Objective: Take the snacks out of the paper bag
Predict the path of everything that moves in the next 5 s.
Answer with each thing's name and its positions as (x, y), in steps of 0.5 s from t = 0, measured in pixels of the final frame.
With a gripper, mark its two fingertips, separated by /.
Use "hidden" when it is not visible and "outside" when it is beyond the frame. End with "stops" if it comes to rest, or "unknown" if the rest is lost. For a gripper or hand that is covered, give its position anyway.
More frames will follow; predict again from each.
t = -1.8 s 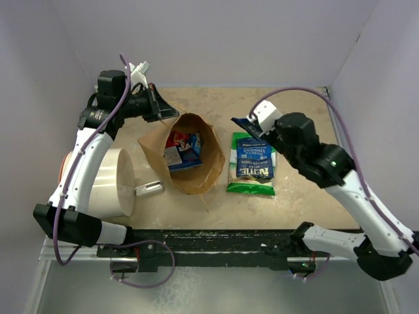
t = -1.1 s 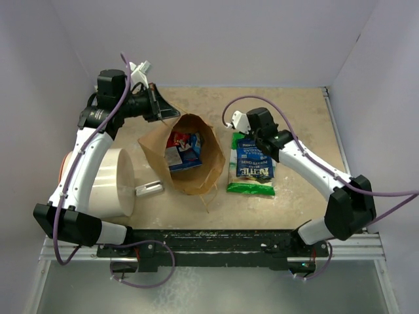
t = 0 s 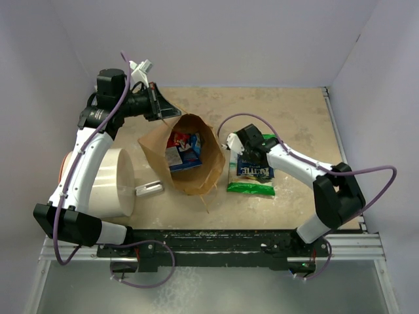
blue chip bag: (182, 156) (182, 156) (182, 156) (182, 156) hidden hidden hidden hidden (174, 157) (195, 160) (234, 157)
red snack packet: (179, 141) (179, 141) (179, 141) (179, 141) (179, 141) (180, 140) (180, 139) (181, 139) (179, 143) (185, 147) (190, 148)
robot's right gripper: (261, 156)/(261, 156) (255, 163)/(264, 147) (220, 170)/(224, 148) (184, 174)/(184, 156) (184, 168)/(186, 154) (184, 158)/(186, 147) (180, 156)/(181, 144) (179, 158)/(179, 147) (183, 156)/(183, 156) (204, 171)/(204, 171) (256, 156)/(256, 156)

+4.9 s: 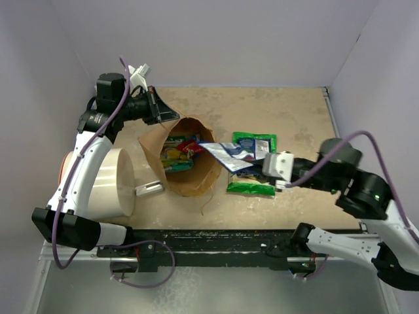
blue chip bag: (230, 156) (249, 158) (254, 159) stops
robot's right gripper: (243, 162)/(243, 162) (261, 156)/(261, 156) (250, 150)/(250, 150) (253, 166)/(253, 166) (253, 174)/(255, 152) (208, 180)/(210, 158) (180, 170)/(182, 161) (178, 165)/(179, 160) (179, 164)/(180, 159) (176, 167)/(177, 160) (175, 161)/(175, 161)

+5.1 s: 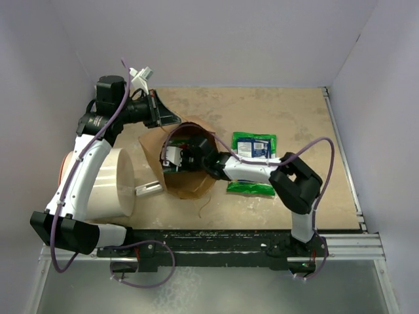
yellow and green candy bag: (175, 152) (179, 163) (196, 168) (253, 160) (255, 149) (255, 146) (253, 154) (253, 158) stops
robot's right gripper: (178, 161)/(178, 161) (187, 161)/(187, 161) (209, 159)/(209, 159) (262, 151)/(262, 151) (265, 142)/(265, 142) (253, 143)/(253, 143) (256, 165)/(256, 165) (253, 175)/(254, 170) (243, 184)/(242, 168) (191, 186)/(188, 169) (176, 182)/(176, 169)

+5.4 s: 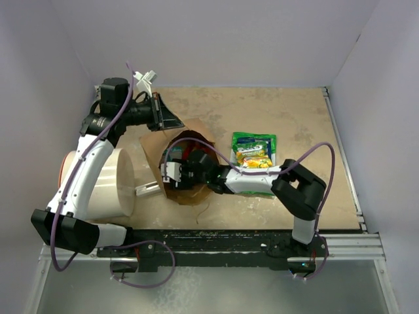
teal snack pouch: (172, 161) (172, 158) (174, 164) (183, 174) (215, 159) (245, 141) (255, 141) (257, 147) (257, 153) stops
robot's right gripper: (175, 182)/(176, 168) (172, 168)/(173, 163) (178, 166)/(178, 166) (194, 172)/(194, 172) (224, 155)/(224, 155) (263, 133)/(263, 133) (261, 139)/(261, 139) (256, 156)/(256, 156) (255, 170)/(255, 169) (254, 179)/(256, 168) (231, 170)/(231, 156)

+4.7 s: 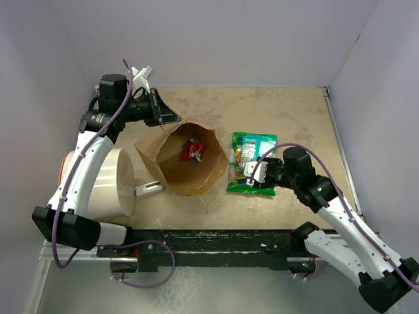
red snack packet: (193, 152) (192, 151) (192, 150) hidden hidden hidden (204, 150) (250, 124) hidden hidden hidden
robot's right gripper: (254, 175)/(256, 162) (202, 172)/(200, 158) (187, 169)/(186, 158) (188, 159)/(189, 149) (190, 153)/(190, 152) (193, 153)/(193, 153) (208, 159)/(208, 159) (254, 126)/(254, 126) (251, 140)/(251, 140) (249, 145)/(250, 144) (244, 150)/(249, 138)

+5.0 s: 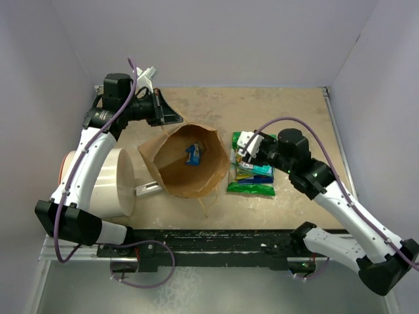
brown paper bag: (185, 160) (184, 160) (183, 161) (183, 161) (182, 160) (177, 160) (179, 157) (183, 151) (183, 148) (179, 159) (179, 160)
robot's left gripper: (183, 119)/(183, 119) (183, 119)/(183, 119) (185, 123)/(185, 123) (186, 121)/(186, 121) (186, 120)/(186, 120) (186, 121)/(186, 121) (186, 122)/(186, 122) (188, 128)/(188, 128) (184, 124)/(184, 124) (182, 121)/(182, 121) (180, 125)/(180, 125)
robot's right gripper: (244, 151)/(249, 138) (197, 177)/(197, 164) (191, 169)/(192, 159) (189, 169)/(193, 157) (182, 170)/(189, 157) (183, 166)/(190, 154) (184, 161)/(193, 151) (191, 155)/(191, 155) (190, 150)/(190, 150) (196, 159)/(196, 159) (204, 162)/(204, 162)

